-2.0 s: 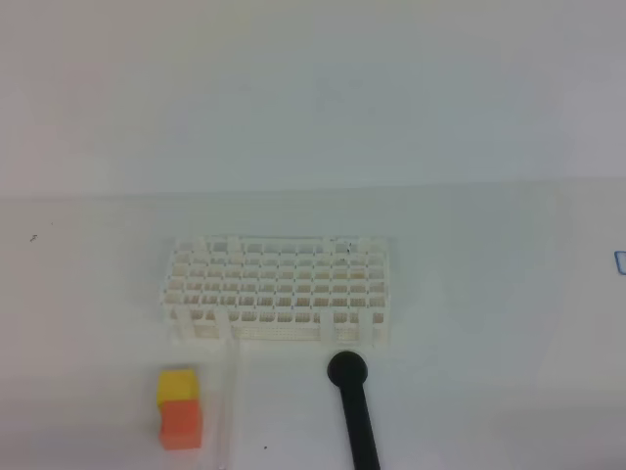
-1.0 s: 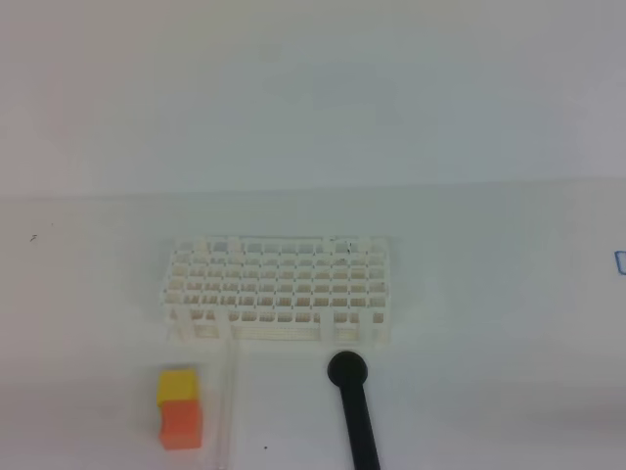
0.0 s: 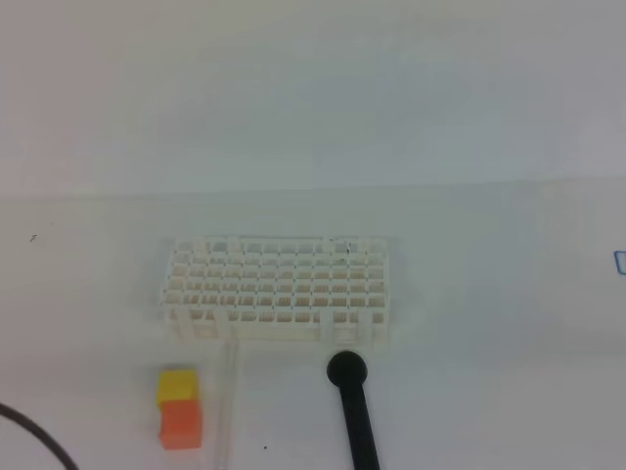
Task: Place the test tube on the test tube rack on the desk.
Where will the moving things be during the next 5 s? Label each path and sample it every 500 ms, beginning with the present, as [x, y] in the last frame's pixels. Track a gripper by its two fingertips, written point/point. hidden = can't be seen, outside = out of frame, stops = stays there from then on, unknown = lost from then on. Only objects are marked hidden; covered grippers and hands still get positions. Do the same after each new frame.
clear glass test tube: [227, 406] [227, 406] [227, 406] [227, 406] [227, 406] [227, 406] [227, 406] [215, 389] [154, 303] [92, 216] [84, 174]
left gripper: outside [129, 386]/[142, 403] [188, 394]/[203, 407] [223, 417]/[247, 433] [213, 421]/[243, 429] [215, 427]/[239, 433] [216, 432]/[236, 437] [208, 423]/[226, 426] [163, 352]/[186, 357] [117, 281]/[145, 289] [115, 242]/[146, 253]

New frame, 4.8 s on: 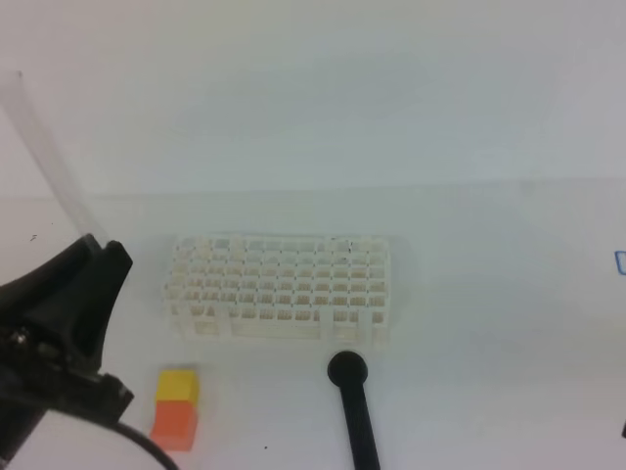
clear glass test tube: [56, 164] [127, 188] [153, 195] [158, 199] [167, 206] [173, 209] [173, 207] [187, 186] [208, 150] [231, 113] [241, 107]
left gripper: [90, 238]/[121, 248] [152, 248]/[182, 261] [178, 250]/[207, 264] [182, 254]/[211, 268] [188, 260]/[216, 275] [193, 263]/[221, 279] [192, 264]/[221, 279] [171, 270]/[198, 285] [101, 315]/[124, 328] [18, 372]/[38, 383] [17, 373]/[37, 384]
right gripper: outside [273, 259]/[299, 191] [204, 205]/[234, 145] [121, 179]/[156, 123] [100, 181]/[137, 127] [92, 179]/[129, 129] [99, 162]/[113, 136] [114, 133]/[130, 109] [134, 89]/[152, 64] [154, 44]/[175, 18] [166, 37]/[187, 13]

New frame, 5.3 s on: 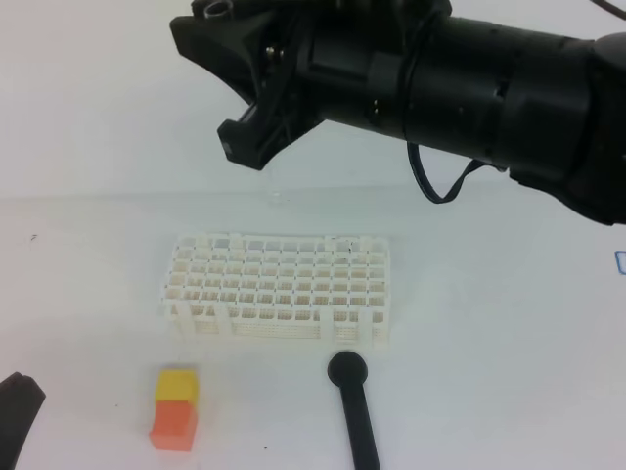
clear glass test tube: [247, 104] [219, 158] [189, 200] [158, 226] [158, 239] [158, 245] [164, 264] [166, 268] [167, 273] [166, 283] [167, 289]
right gripper: [173, 33]/[195, 10] [162, 88]/[185, 73] [137, 132]/[160, 121] [105, 162]/[125, 152] [111, 179]/[130, 169] [112, 188]/[132, 178] [122, 211]/[141, 201] [128, 214]/[146, 205] [132, 220]/[150, 211] [132, 234]/[150, 224] [136, 244]/[154, 233]

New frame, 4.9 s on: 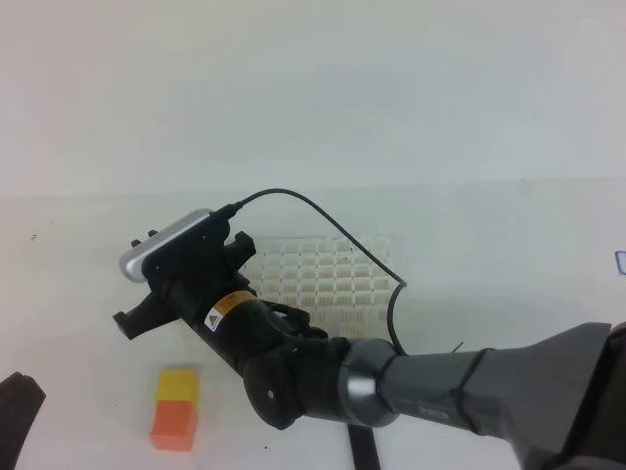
right gripper: [136, 244]/[154, 233] [136, 244]/[154, 233] [138, 292]/[180, 268] [140, 302]/[182, 276] [103, 171]/[154, 144] outside outside outside outside outside outside

